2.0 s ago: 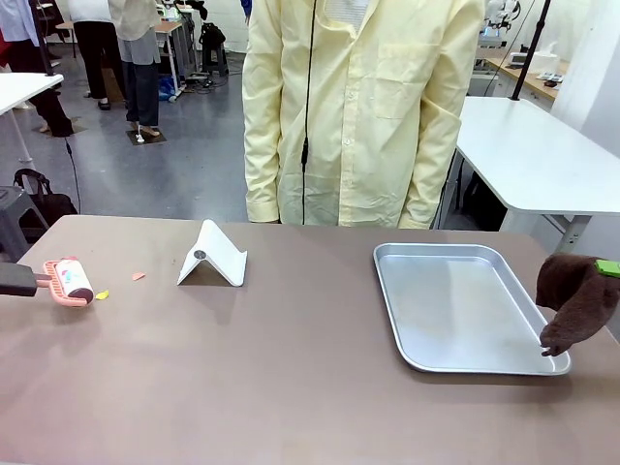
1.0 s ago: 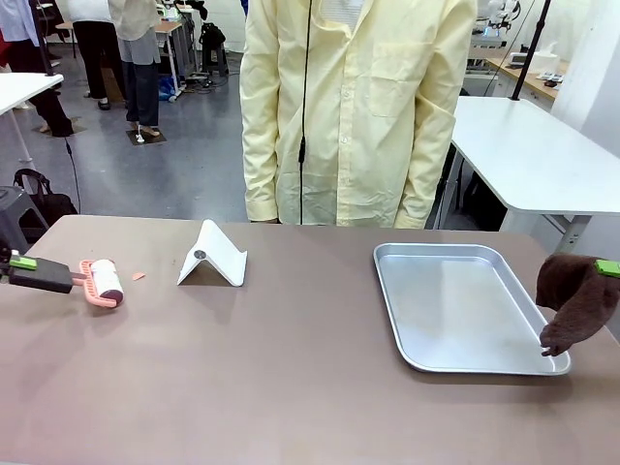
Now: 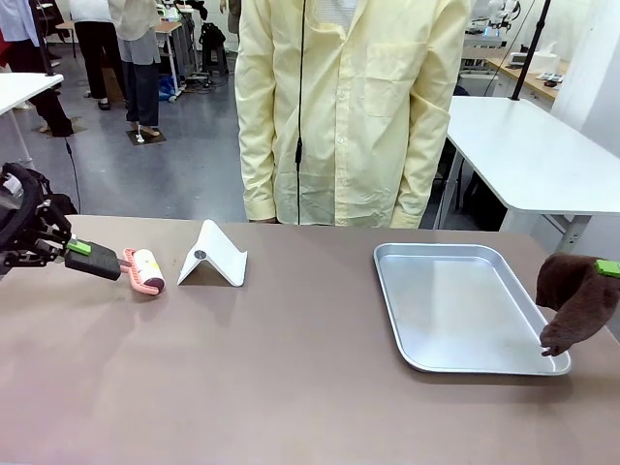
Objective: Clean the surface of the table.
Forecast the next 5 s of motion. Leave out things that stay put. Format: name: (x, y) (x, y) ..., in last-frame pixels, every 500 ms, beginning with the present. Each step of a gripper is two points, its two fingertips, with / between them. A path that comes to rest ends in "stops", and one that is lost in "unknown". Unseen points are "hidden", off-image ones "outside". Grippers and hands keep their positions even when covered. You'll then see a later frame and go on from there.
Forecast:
pink lint roller with black handle: (117, 266) (112, 255) (87, 260) (61, 264) (41, 268) (41, 268) (42, 269) (98, 226) (165, 191) (210, 195) (219, 208)
brown cloth: (575, 299) (575, 299) (575, 299) (575, 299) (575, 299) (575, 299) (575, 299) (477, 262) (376, 257) (336, 276) (339, 279)
yellow paper scrap: (155, 265) (151, 258) (125, 261) (99, 264) (78, 266) (78, 266) (79, 268) (141, 236) (206, 208) (243, 211) (250, 223)
robot's left gripper: (89, 254)/(83, 262) (85, 237)/(79, 244) (34, 219)/(30, 227) outside outside outside outside (59, 201)/(57, 207) (132, 157)/(127, 164) (200, 159)/(192, 165) (204, 188)/(196, 193)
robot's right gripper: (594, 270)/(596, 268) (594, 270)/(596, 268) (594, 270)/(596, 268) (594, 270)/(596, 268) (594, 270)/(596, 268) (594, 270)/(596, 268) (594, 270)/(596, 267) (512, 217)/(513, 214) (368, 225)/(368, 222) (333, 252)/(332, 250) (343, 254)/(342, 252)

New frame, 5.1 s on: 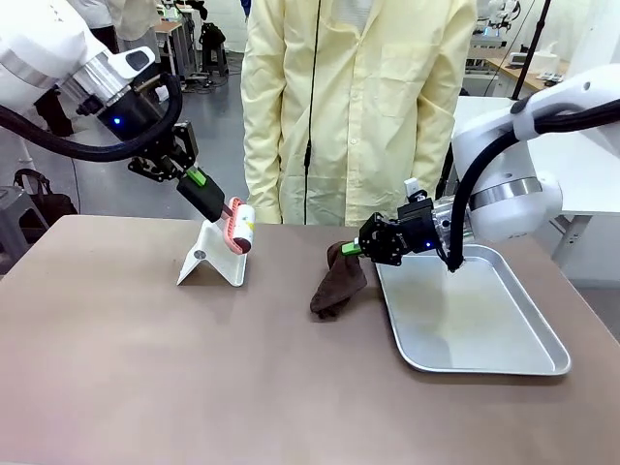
pink lint roller with black handle: (219, 209) (220, 211) (220, 231) (224, 237) (224, 240) (223, 241) stops
brown cloth: (339, 280) (339, 281) (337, 290) stops
yellow paper scrap: (250, 225) (251, 227) (247, 243) (249, 249) stops
robot's left gripper: (204, 186)/(196, 191) (205, 187)/(197, 192) (207, 204)/(199, 209) (214, 213)/(205, 217) (216, 215)/(207, 219) (214, 216)/(205, 220) (221, 208)/(191, 222) (220, 205)/(186, 221) (211, 191)/(173, 210) (193, 170)/(158, 196) (120, 162)/(105, 204)
robot's right gripper: (344, 254)/(343, 252) (344, 255)/(343, 253) (342, 272)/(341, 270) (341, 274)/(340, 273) (342, 276)/(341, 275) (341, 278)/(340, 276) (348, 283)/(334, 268) (350, 284)/(333, 266) (353, 284)/(332, 260) (370, 265)/(344, 243) (414, 251)/(394, 215)

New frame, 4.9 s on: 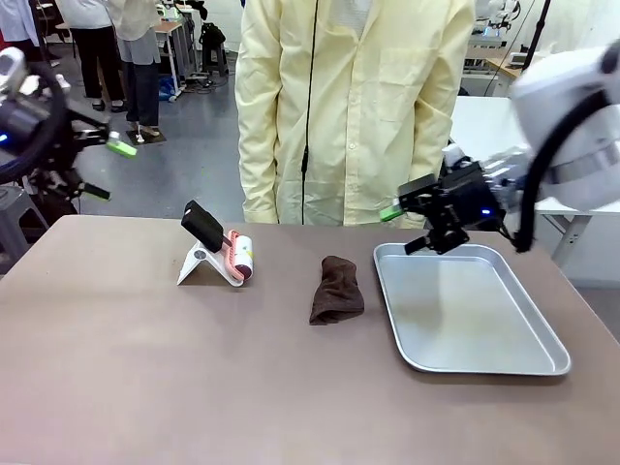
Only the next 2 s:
robot's left gripper: (135, 159)/(114, 198) (105, 183)/(105, 229) (118, 176)/(119, 221) stops
robot's right gripper: (403, 251)/(380, 219) (463, 254)/(462, 208) (478, 254)/(481, 209) stops

